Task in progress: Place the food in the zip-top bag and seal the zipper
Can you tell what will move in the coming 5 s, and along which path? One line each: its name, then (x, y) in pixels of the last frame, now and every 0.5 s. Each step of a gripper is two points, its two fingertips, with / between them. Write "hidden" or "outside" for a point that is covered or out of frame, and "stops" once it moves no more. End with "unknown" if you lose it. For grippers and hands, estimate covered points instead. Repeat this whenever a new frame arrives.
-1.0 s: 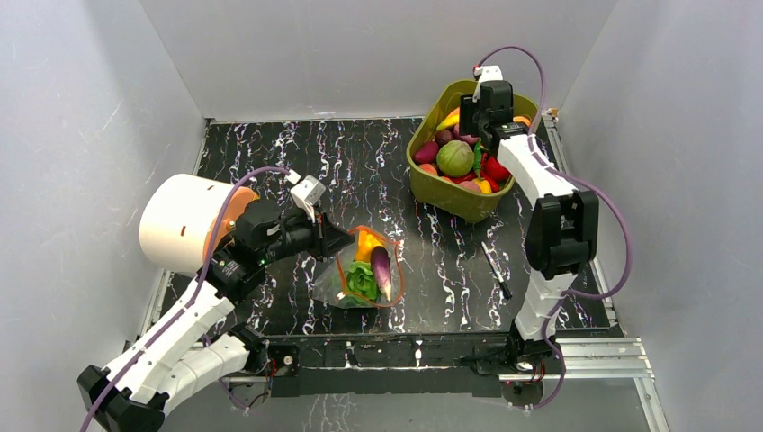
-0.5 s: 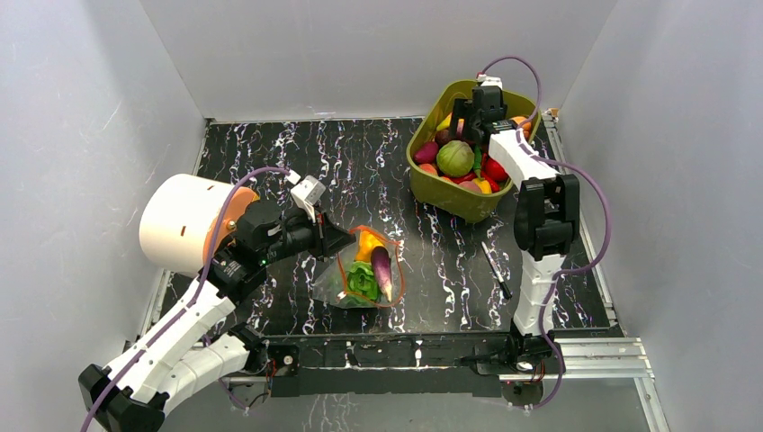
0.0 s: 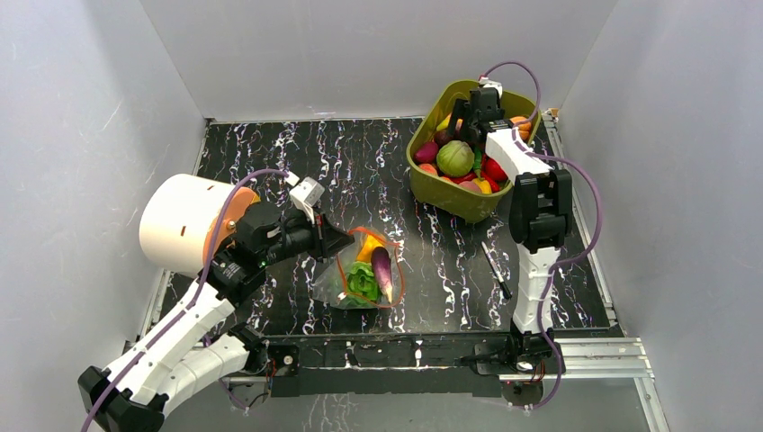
clear zip-top bag with orange zipper: (360, 271) (359, 271) (357, 272) (355, 264) (355, 252) (356, 245) (356, 245) (358, 246) (359, 248) stops
purple onion: (463, 131) (463, 131) (470, 120) (469, 124) (444, 155) (406, 187) (374, 224) (373, 227) (371, 230) (363, 231) (358, 231)
purple and white eggplant: (381, 272) (380, 272) (379, 274) (377, 268) (376, 251) (377, 241) (378, 242) (380, 242) (381, 242) (384, 247) (383, 251)
green leafy lettuce: (361, 282) (360, 282) (358, 283) (355, 277) (357, 265) (360, 256) (360, 257) (360, 259) stops
yellow bell pepper: (370, 248) (368, 248) (369, 249) (366, 246) (363, 235) (359, 227) (360, 228) (363, 227) stops
robot's left gripper: (353, 237)/(353, 237) (351, 238)/(351, 238) (348, 239)/(348, 239) (346, 226)/(346, 226) (346, 208)/(346, 208) (348, 203)/(348, 203) (351, 207)/(351, 207) (357, 214)/(357, 214) (359, 214)/(359, 214) (357, 215)/(357, 215) (354, 221)/(354, 221)
robot's right gripper: (453, 129)/(478, 135) (456, 130)/(476, 135) (461, 122)/(482, 126) (459, 127)/(482, 129) (426, 165)/(449, 159) (396, 207)/(413, 194) (359, 244)/(376, 230) (361, 232)/(382, 220) (359, 235)/(387, 219) (364, 231)/(389, 214) (378, 196)/(404, 180)

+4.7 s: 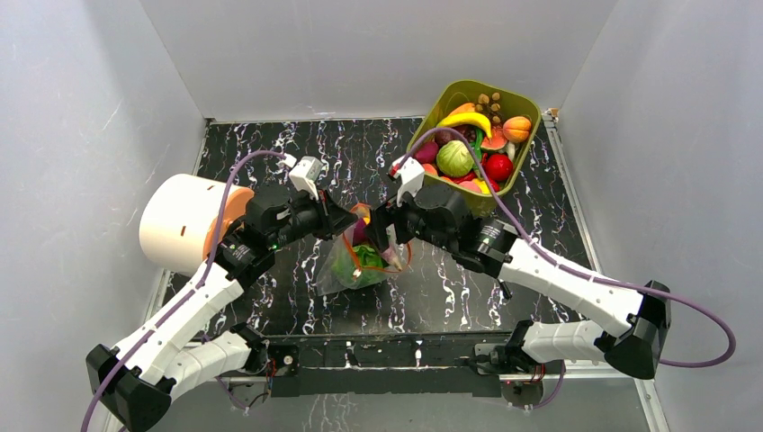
clear zip-top bag with orange zipper: (361, 252) (359, 252) (356, 253) (352, 244) stops
orange peach: (517, 129) (517, 129) (517, 129) (517, 129) (517, 129) (517, 129) (517, 129) hidden hidden (445, 162) (426, 185)
green leafy lettuce: (362, 264) (360, 265) (358, 266) (351, 256) (348, 251) (353, 251) stops
robot's left gripper: (356, 216)/(356, 216) (355, 222)/(355, 222) (351, 219)/(351, 219) (349, 213)/(349, 213) (347, 201)/(347, 201) (352, 202)/(352, 202) (356, 200)/(356, 200) (354, 204)/(354, 204) stops
robot's right gripper: (365, 229)/(389, 212) (384, 189)/(410, 175) (435, 155)/(458, 148) (484, 118)/(502, 113) (495, 123)/(514, 112) (505, 136)/(526, 119) (509, 134)/(525, 120) (508, 137)/(527, 125) (492, 132)/(515, 123) (452, 160)/(474, 152) (425, 187)/(442, 175)

